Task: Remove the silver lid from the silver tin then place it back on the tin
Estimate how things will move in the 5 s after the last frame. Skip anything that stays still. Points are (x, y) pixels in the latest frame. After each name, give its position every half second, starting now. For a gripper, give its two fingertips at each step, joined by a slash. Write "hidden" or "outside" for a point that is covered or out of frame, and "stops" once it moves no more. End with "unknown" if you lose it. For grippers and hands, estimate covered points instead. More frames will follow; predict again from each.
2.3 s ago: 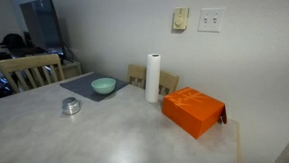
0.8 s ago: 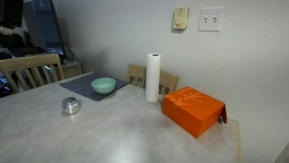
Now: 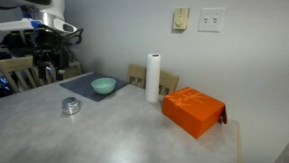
gripper: (60, 80)/(44, 79) (69, 79)/(55, 76) (71, 89)/(58, 87) (76, 90)/(63, 87) (79, 99)/(66, 96) (75, 100)/(62, 97) (73, 101)/(62, 98) (73, 104)/(61, 102) (74, 104)/(61, 102) (75, 104)/(60, 102) (73, 102)/(62, 102)

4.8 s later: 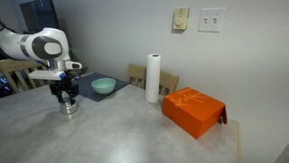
silver lid: (67, 101) (67, 101) (65, 97) (70, 92) (83, 97) (89, 108) (93, 111) (96, 110) stops
gripper: (73, 103)/(62, 102) (73, 102)/(62, 102) (70, 100)/(60, 99) (74, 92)/(65, 90) (89, 100)/(81, 95) (93, 112)/(85, 108) (96, 115)/(89, 111) (99, 113)/(92, 109) (101, 112)/(92, 107) (100, 109)/(90, 104) (99, 104)/(90, 100)

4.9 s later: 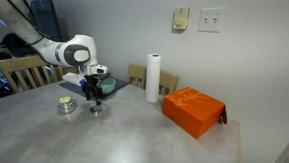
silver lid: (96, 110) (96, 110) (96, 110) (96, 110) (96, 110) (96, 110) (95, 109) (94, 108) (85, 101) (75, 95) (65, 94)
gripper: (99, 105)/(89, 101) (100, 105)/(91, 100) (99, 110)/(89, 105) (98, 111)/(89, 106) (100, 112)/(90, 107) (101, 114)/(91, 109) (99, 114)/(92, 110) (97, 112)/(90, 108) (90, 102)/(83, 100) (79, 97)/(72, 96) (67, 96)/(59, 95)

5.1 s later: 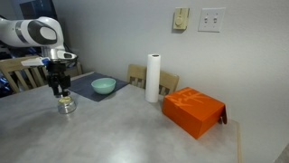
silver lid: (62, 94) (63, 95) (64, 96) (65, 97) (64, 98) (64, 98) (63, 99) (62, 100) (63, 102) (71, 101) (75, 100)
silver tin: (67, 105) (67, 105) (67, 105) (67, 106) (66, 106) (66, 106) (65, 107) (64, 107) (66, 108) (73, 106) (77, 105)
gripper: (66, 96)/(58, 95) (66, 97)/(57, 97) (71, 98)/(60, 97) (71, 99)/(59, 98) (71, 99)/(60, 98) (70, 99)/(60, 98) (67, 100)/(58, 99) (64, 102)/(56, 100) (66, 104)/(57, 102) (77, 102)/(68, 100) (81, 102)/(68, 100)

